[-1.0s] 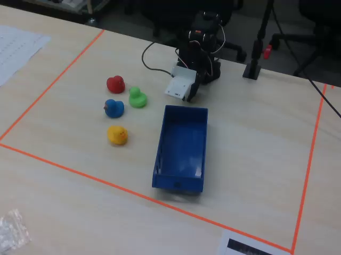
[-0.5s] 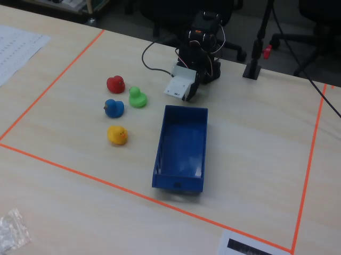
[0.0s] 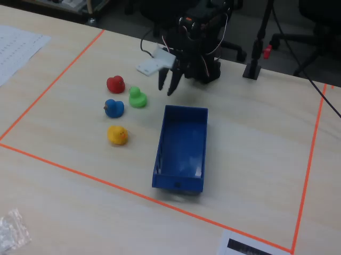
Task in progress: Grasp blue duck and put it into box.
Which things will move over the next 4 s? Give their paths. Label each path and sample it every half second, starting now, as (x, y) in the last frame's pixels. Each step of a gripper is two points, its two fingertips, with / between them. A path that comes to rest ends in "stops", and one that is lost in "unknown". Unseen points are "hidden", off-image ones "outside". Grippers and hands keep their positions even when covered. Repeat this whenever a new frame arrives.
blue rubber duck: (114, 108) (114, 108) (114, 108) (114, 108) (115, 108) (153, 93) (216, 120) (180, 134) (188, 146)
gripper: (164, 95)/(169, 98) (96, 56)/(100, 65) (95, 88)/(100, 98) (101, 104)/(107, 114) (110, 109)/(112, 112) (135, 92)/(137, 93) (210, 122)/(214, 123) (175, 134)/(181, 138) (168, 104)/(174, 106)

